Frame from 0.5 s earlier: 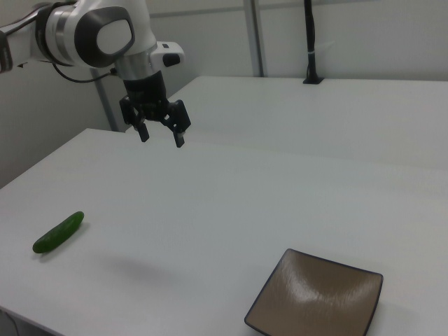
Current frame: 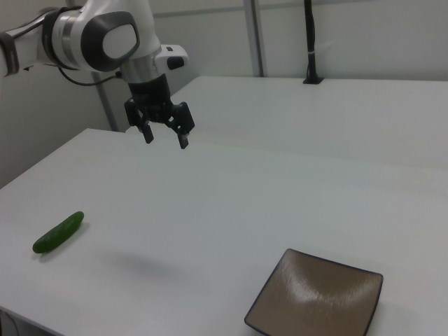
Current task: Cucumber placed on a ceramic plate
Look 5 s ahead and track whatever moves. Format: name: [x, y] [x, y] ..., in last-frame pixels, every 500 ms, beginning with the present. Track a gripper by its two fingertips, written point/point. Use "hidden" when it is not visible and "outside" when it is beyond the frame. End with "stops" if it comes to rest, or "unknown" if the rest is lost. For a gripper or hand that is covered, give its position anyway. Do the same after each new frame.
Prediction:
green cucumber: [59, 233] [59, 233] [59, 233] [59, 233] [59, 233] [59, 233] [59, 233] [59, 233] [60, 232] [66, 212] [87, 192]
gripper: [184, 147]/[152, 143] [184, 149]/[153, 144] [167, 149]/[135, 146] [97, 146]/[68, 143] [56, 167]/[30, 163] [59, 201]/[35, 196] [65, 225]/[44, 219] [70, 235]/[50, 229] [64, 243]/[53, 240] [70, 229]/[61, 226] [81, 185]/[72, 182]

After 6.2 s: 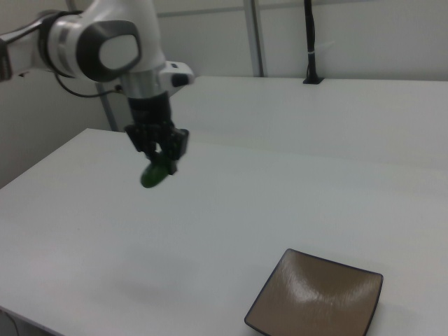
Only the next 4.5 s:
green cucumber: [161, 165] [215, 202] [269, 239] [304, 271] [311, 289] [313, 295] stops
gripper: [174, 174]/[159, 171] [234, 198]/[218, 194] [287, 236]/[270, 233] [320, 282]/[302, 279] [330, 283]/[293, 276] [316, 244]/[275, 238] [257, 177]/[216, 174] [183, 143]/[148, 140] [167, 140]/[135, 136] [176, 138]/[145, 133]

